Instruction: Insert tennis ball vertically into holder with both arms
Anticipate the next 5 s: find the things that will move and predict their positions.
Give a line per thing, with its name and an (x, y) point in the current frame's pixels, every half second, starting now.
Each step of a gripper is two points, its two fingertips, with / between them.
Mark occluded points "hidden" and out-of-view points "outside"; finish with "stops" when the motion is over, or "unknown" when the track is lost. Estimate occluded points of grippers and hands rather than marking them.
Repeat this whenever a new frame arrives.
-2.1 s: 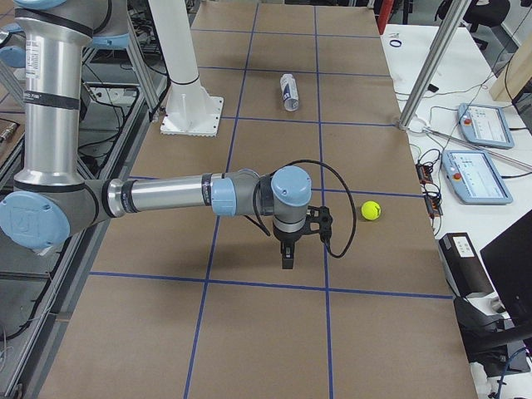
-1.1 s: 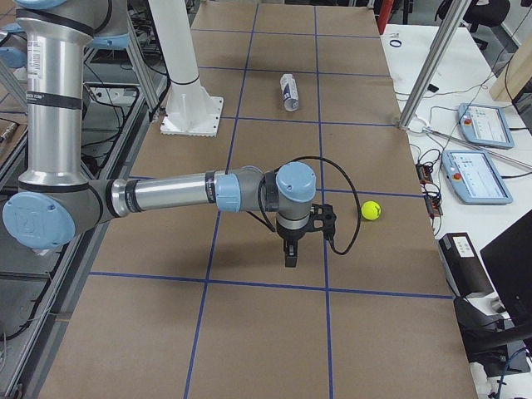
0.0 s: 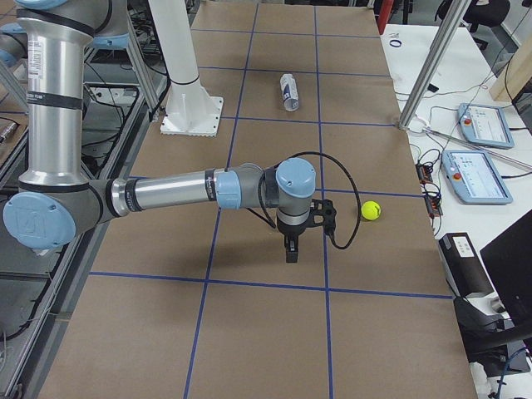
robot's left gripper: (297, 4)/(293, 7) (301, 14)/(295, 15) (306, 21)/(300, 21) (307, 24)/(300, 24) (305, 38)/(296, 36) (307, 54)/(291, 53) (309, 77)/(291, 78) (305, 91)/(288, 92) (301, 97)/(284, 98) (300, 99)/(283, 101) (300, 102)/(283, 104)
robot's right gripper: (289, 230)/(291, 258) (289, 229)/(291, 257) (289, 229)/(291, 257) (288, 228)/(290, 256) (288, 228)/(290, 256) (289, 227)/(291, 255) (289, 225)/(292, 252) (288, 221)/(291, 249) stops

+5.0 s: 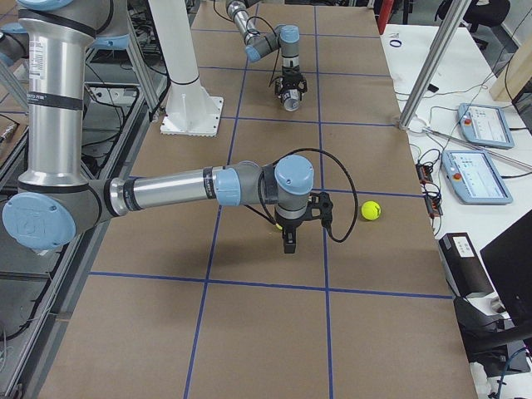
clear tennis ball can: (289, 92) (290, 93) (292, 93) (293, 91) (295, 88) (298, 86) (301, 84) (302, 84) (299, 87) (293, 91) (287, 96)
robot's left gripper: (300, 102)/(283, 104) (301, 105)/(284, 106) (301, 105)/(284, 107) (300, 106)/(286, 108) (303, 98)/(287, 100) (310, 87)/(294, 90) (318, 82)/(303, 84) (321, 72)/(306, 73) (315, 78)/(299, 78) (307, 81)/(292, 82) (297, 84)/(281, 88)
robot's right gripper: (286, 220)/(288, 248) (286, 220)/(288, 248) (286, 220)/(288, 248) (286, 220)/(288, 248) (287, 217)/(289, 245) (287, 216)/(289, 244) (286, 216)/(289, 243) (284, 213)/(286, 241) (286, 209)/(290, 237) (287, 206)/(291, 234) (286, 201)/(291, 229)

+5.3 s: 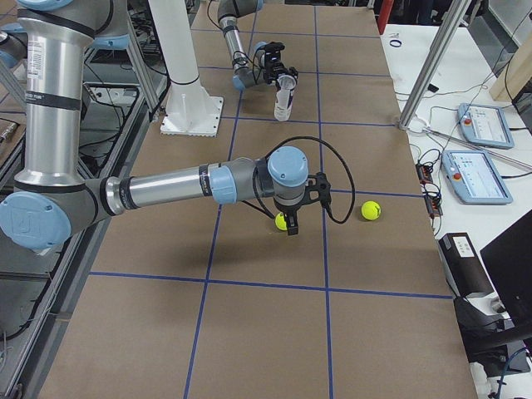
robot's left gripper: (296, 84)/(280, 87) (293, 86)/(277, 89) (291, 87)/(274, 90) (292, 85)/(273, 89) (291, 82)/(272, 85) (290, 80)/(271, 83) stops
robot's right gripper: (286, 200)/(291, 228) (287, 200)/(292, 227) (287, 199)/(292, 227) (288, 200)/(293, 227) (288, 200)/(293, 227) (289, 199)/(294, 227) (289, 199)/(295, 226) (291, 197)/(298, 225) (291, 199)/(299, 226) (288, 191)/(296, 216) (283, 194)/(289, 217)

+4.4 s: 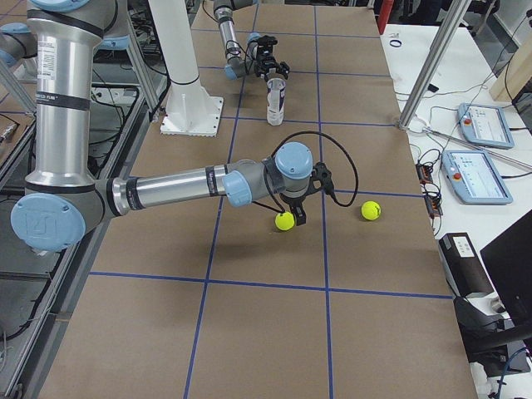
yellow tennis ball: (284, 221) (284, 221) (284, 221) (284, 221) (284, 218) (285, 214) (288, 195) (293, 171) (295, 148) (297, 125) (296, 103)
robot's right gripper: (288, 192)/(297, 218) (284, 193)/(290, 215) (278, 206)/(285, 226) (279, 210)/(286, 230) (282, 213)/(287, 226) (282, 207)/(288, 220) (286, 190)/(291, 204) (291, 167)/(295, 181) (297, 142)/(300, 156) (296, 119)/(297, 132) (296, 95)/(297, 108)

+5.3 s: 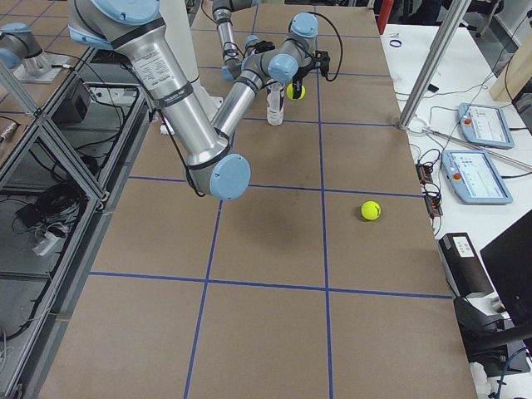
yellow tennis ball: (296, 91) (290, 81) (284, 77) (279, 77) (277, 78) (276, 80) (276, 90) (277, 103) (277, 115) stops
robot's right gripper: (295, 85)/(295, 98) (289, 75)/(289, 88) (282, 72)/(282, 84) (279, 72)/(279, 84) (276, 72)/(276, 84) (275, 72)/(275, 84) (275, 68)/(276, 85) (289, 87)/(288, 104) (326, 131)/(328, 148) (361, 172)/(363, 189) (372, 196)/(375, 213)

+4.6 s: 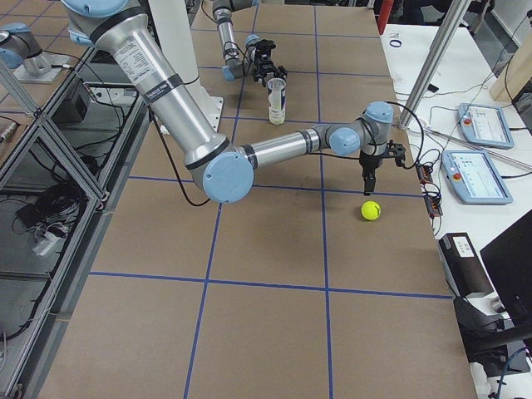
yellow tennis ball: (371, 210) (371, 210) (371, 210) (371, 213) (362, 178) (345, 140) (313, 104) (298, 91) (283, 78) (278, 77) (276, 81)
robot's right gripper: (364, 177)/(366, 194) (373, 197)/(375, 214) (371, 200)/(372, 216) (368, 206)/(369, 221) (370, 187)/(371, 199) (344, 135)/(343, 146) (308, 97)/(304, 108) (284, 76)/(280, 88) (277, 71)/(273, 82) stops

